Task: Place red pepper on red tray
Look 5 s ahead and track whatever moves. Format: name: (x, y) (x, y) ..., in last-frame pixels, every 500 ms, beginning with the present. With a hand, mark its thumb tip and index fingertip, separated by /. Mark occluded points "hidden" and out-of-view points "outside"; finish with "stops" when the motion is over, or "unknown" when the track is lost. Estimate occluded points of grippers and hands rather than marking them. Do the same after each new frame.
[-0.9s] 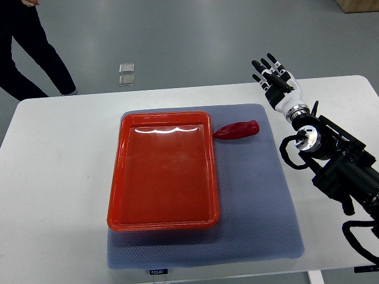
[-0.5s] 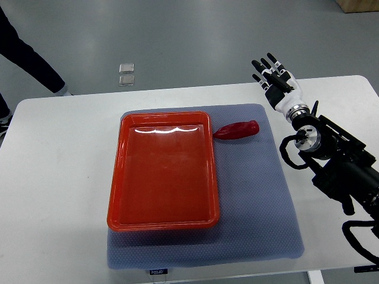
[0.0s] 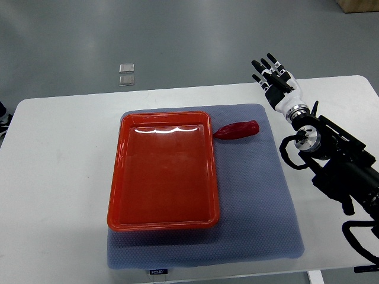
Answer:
black and white robot hand: (254, 63)/(269, 55) (254, 63)/(269, 55) (255, 64)/(270, 56) (255, 62)/(271, 54) (265, 51)/(282, 44) (250, 46)/(268, 24) (235, 72)/(237, 36) (252, 105)/(235, 71) (250, 134)/(226, 107) (252, 140)/(233, 118) (248, 139)/(232, 123)

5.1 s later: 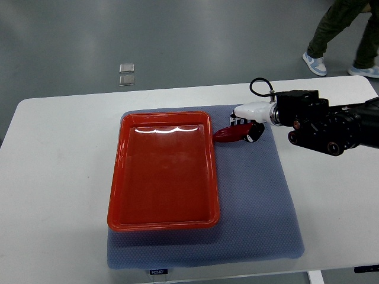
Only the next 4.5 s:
red pepper: (236, 133) (214, 96) (172, 111) (159, 144) (166, 149) stops
black and white robot hand: (247, 139)/(232, 124) (228, 103)/(213, 86) (188, 117)/(171, 99) (177, 148)/(157, 133) (177, 147)/(152, 127) (163, 122)/(146, 87) (171, 86)/(175, 51) (208, 75)/(216, 51) (245, 64)/(258, 51) (268, 57)/(284, 51)

